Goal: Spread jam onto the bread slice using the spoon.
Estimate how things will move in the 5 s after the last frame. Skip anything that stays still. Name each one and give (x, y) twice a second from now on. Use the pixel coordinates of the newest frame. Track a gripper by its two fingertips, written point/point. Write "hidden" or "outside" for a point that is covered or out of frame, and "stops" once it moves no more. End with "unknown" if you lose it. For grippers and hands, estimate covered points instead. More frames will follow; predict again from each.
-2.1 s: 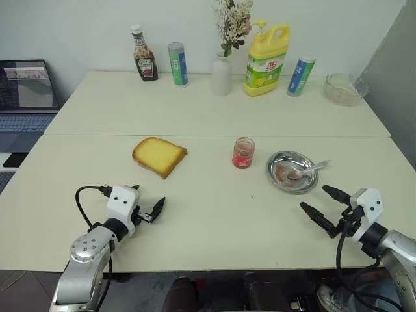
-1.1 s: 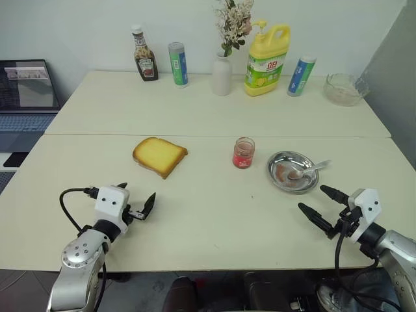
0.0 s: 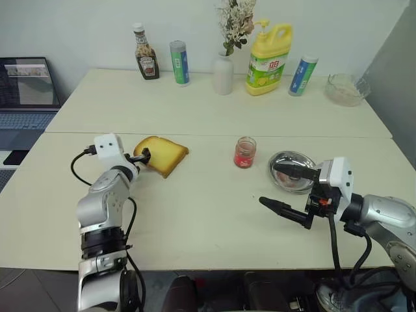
bread slice: (159, 157) (164, 154) (173, 167) (202, 204) (216, 211) (216, 214) (217, 217) stops
left gripper: (122, 150)/(147, 148) (143, 156)/(155, 150) (160, 169)/(164, 163) (192, 198)/(196, 195) (207, 203)/(211, 200) (205, 178)/(211, 192) (202, 152)/(211, 183) (212, 154)/(218, 194) (226, 168)/(229, 208) (232, 176)/(233, 215) (223, 171)/(227, 208)
right gripper: (259, 199)/(273, 166) (257, 200)/(272, 166) (262, 207)/(274, 175) (271, 239)/(278, 203) (272, 247)/(279, 209) (288, 219)/(301, 192) (304, 191)/(324, 174) (317, 172)/(336, 167) (318, 160)/(328, 164) (319, 152)/(323, 160) (326, 147)/(328, 153)

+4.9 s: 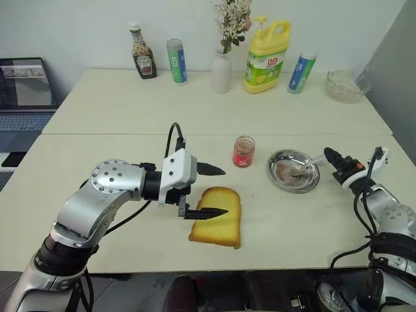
metal spoon: (309, 164) (313, 157) (279, 139) (251, 127) (245, 138) (242, 148) (246, 144) (247, 143) (248, 142) (250, 140) (251, 136)
left gripper: (226, 173)/(228, 211) (213, 161)/(222, 194) (204, 162)/(216, 191) (198, 161)/(213, 189) (200, 161)/(214, 189) (202, 163)/(216, 192) stops
right gripper: (325, 149)/(327, 155) (332, 139)/(333, 145) (287, 119)/(289, 124) (248, 106)/(250, 111) (237, 122)/(237, 125) (233, 137)/(232, 141) (239, 130)/(240, 133) (244, 128)/(245, 132) (249, 126)/(251, 131) (254, 123)/(256, 128) (262, 118)/(263, 123)

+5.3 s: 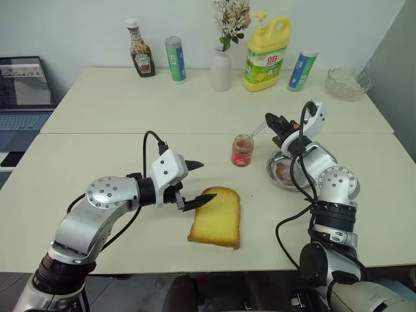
metal spoon: (252, 134) (256, 132) (259, 132) (250, 129) (228, 168) (214, 191) (212, 190) (221, 185) (229, 184) (219, 196) (215, 201)
left gripper: (204, 164)/(218, 194) (205, 160)/(218, 188) (204, 154)/(219, 182) (192, 164)/(205, 194) (177, 197)/(183, 234) (177, 212)/(181, 252) (181, 210)/(187, 250) (183, 206)/(189, 244) (182, 202)/(191, 237) (181, 205)/(190, 241) (182, 207)/(190, 243)
right gripper: (266, 114)/(268, 120) (271, 113)/(273, 119) (277, 113)/(278, 119) (269, 105)/(270, 111) (234, 139)/(236, 144) (211, 164)/(211, 168) (208, 165)/(207, 170) (221, 160)/(221, 165) (236, 156)/(237, 162) (226, 168)/(227, 174) (222, 174)/(225, 179)

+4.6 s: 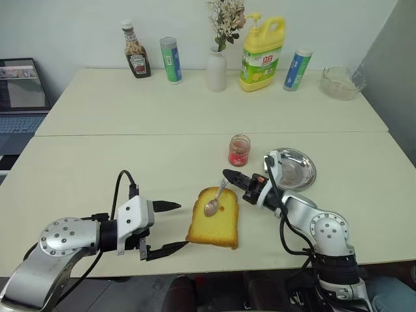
metal spoon: (216, 198) (215, 201) (222, 206) (231, 200) (225, 203) (221, 201) (219, 190) (217, 195) (223, 187) (290, 159) (308, 162)
left gripper: (181, 206)/(189, 242) (182, 207)/(190, 244) (183, 207)/(191, 244) (183, 207)/(190, 243) (182, 207)/(188, 243) (182, 206)/(188, 242) (182, 206)/(188, 242) (182, 206)/(188, 241) (188, 187)/(195, 224) (226, 161)/(233, 198) (250, 159)/(256, 196)
right gripper: (223, 171)/(225, 176) (222, 175)/(225, 179) (230, 179)/(232, 184) (240, 173)/(241, 179) (233, 175)/(235, 180) (228, 173)/(230, 178) (227, 164)/(229, 169) (223, 167)/(225, 172) (232, 158)/(233, 164) (307, 136)/(308, 143) (327, 143)/(327, 150)

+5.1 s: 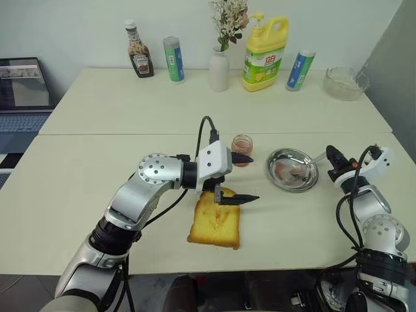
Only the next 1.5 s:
right gripper: (328, 146)/(328, 153) (323, 152)/(323, 159) (322, 157)/(344, 164) (330, 145)/(353, 154)

